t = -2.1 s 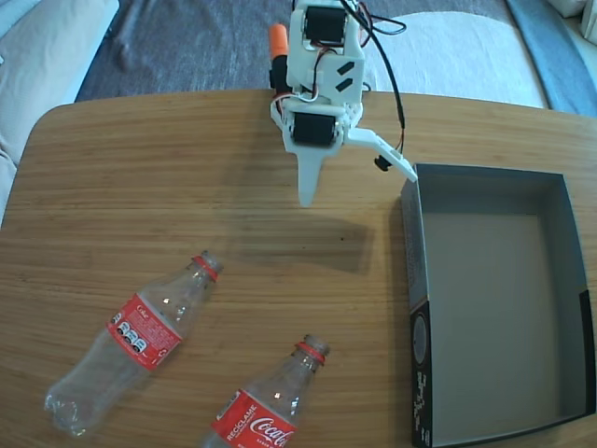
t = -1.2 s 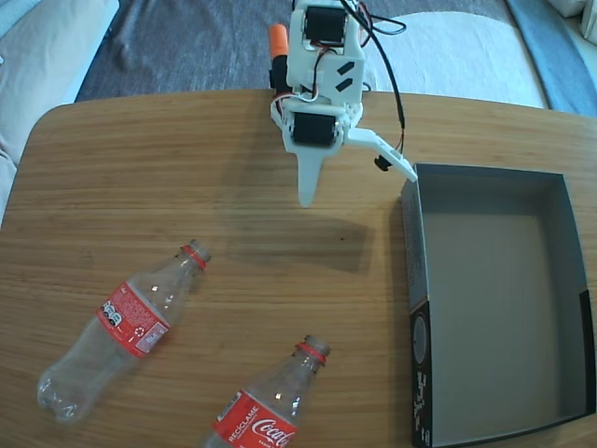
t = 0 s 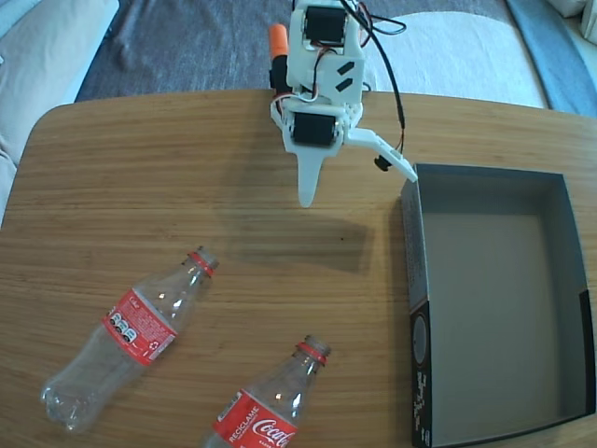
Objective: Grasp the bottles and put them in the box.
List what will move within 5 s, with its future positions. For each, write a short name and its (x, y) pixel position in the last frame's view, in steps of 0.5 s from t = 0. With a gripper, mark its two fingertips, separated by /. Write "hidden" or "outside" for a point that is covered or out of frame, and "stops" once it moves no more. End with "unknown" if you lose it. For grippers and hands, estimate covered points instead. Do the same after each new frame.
clear Coca-Cola bottle with red label: (125, 343) (120, 334) (129, 346) (133, 352) (135, 353) (131, 348) (127, 343) (123, 339) (122, 337) (127, 343) (125, 342)
gripper: (308, 204)/(308, 204) (308, 204)/(308, 204) (306, 200)/(306, 200) (306, 205)/(306, 205) (299, 232)/(299, 233) (291, 270)/(291, 271) (287, 307)/(342, 352) (274, 324)/(333, 361) (276, 352)/(336, 388) (287, 356)/(346, 389) (285, 373)/(342, 406)

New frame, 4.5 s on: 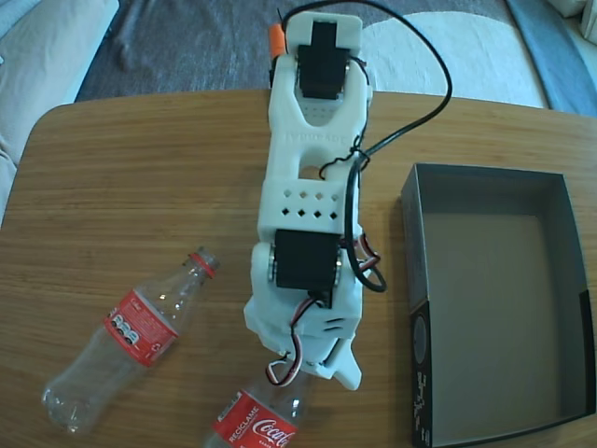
clear Coca-Cola bottle with red label: (244, 441) (242, 443) (240, 445) (236, 446) (226, 445) (222, 445) (238, 440) (325, 423) (478, 387) (528, 345) (510, 330)
gripper: (287, 356)/(346, 390) (285, 373)/(342, 405) (281, 374)/(337, 407) (276, 374)/(303, 392) (274, 374)/(292, 386) (274, 375)/(292, 387) (273, 351)/(294, 365) (339, 303)/(364, 312) (448, 265)/(474, 265) (502, 225)/(525, 226) (478, 208)/(498, 210)

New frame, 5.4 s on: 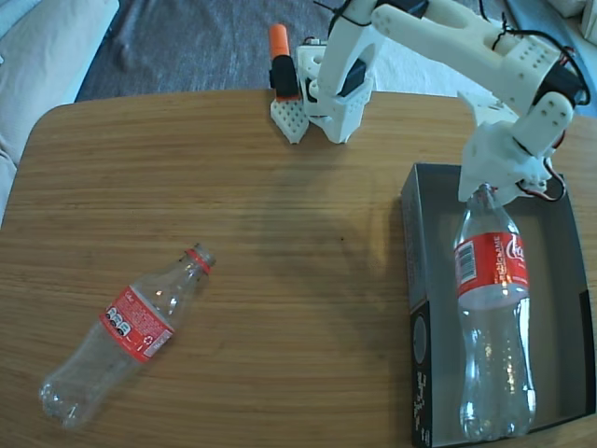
clear Coca-Cola bottle with red label: (494, 317) (491, 315) (488, 313) (477, 312) (471, 312) stops
gripper: (465, 201)/(484, 204) (464, 204)/(482, 206) (457, 202)/(475, 205) (454, 203)/(481, 206) (455, 212)/(505, 222) (409, 264)/(469, 301) (261, 239)/(300, 296) (227, 202)/(269, 248) (200, 210)/(241, 250) (168, 232)/(203, 273) (159, 261)/(197, 303)

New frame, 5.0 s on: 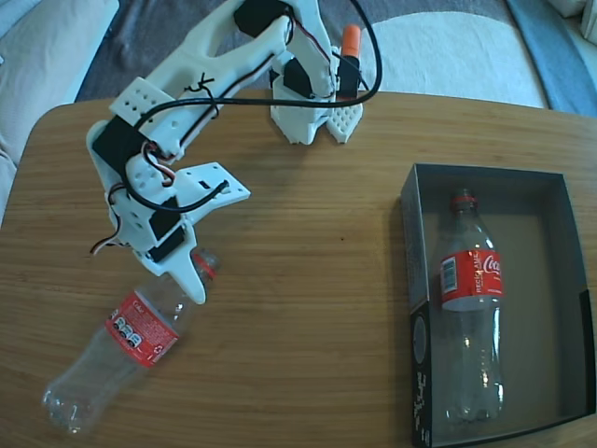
clear Coca-Cola bottle with red label: (128, 345) (126, 343) (126, 343) (126, 343) (124, 342) (120, 339) (115, 337) (108, 339) (128, 345) (292, 340) (488, 309)
gripper: (159, 260)/(196, 302) (171, 269)/(212, 308) (173, 267)/(212, 306) (181, 269)/(220, 306) (182, 276)/(220, 313) (183, 276)/(218, 310) (182, 276)/(195, 289) (182, 272)/(195, 285) (202, 257)/(220, 268) (355, 233)/(377, 242) (501, 183)/(521, 185)

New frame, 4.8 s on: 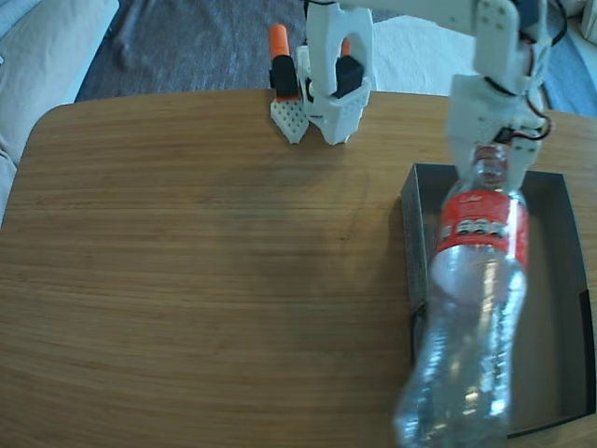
clear Coca-Cola bottle with red label: (469, 313) (528, 302) (573, 296) (571, 303) (573, 301) (554, 307) (532, 314) stops
gripper: (476, 191)/(496, 195) (519, 180)/(535, 181) (541, 205)/(556, 205) (540, 210)/(555, 210) (538, 210)/(553, 211) (539, 208)/(567, 208) (533, 226)/(566, 229) (464, 262)/(504, 283) (376, 234)/(407, 272) (324, 231)/(335, 269) (292, 224)/(293, 255)

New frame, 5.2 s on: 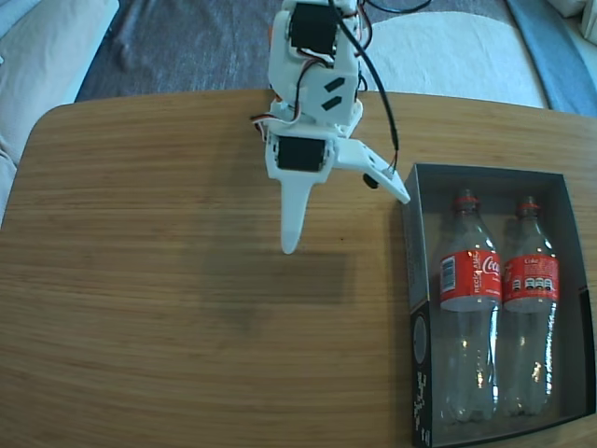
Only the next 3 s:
gripper: (290, 223)/(290, 250) (293, 215)/(293, 215) stops

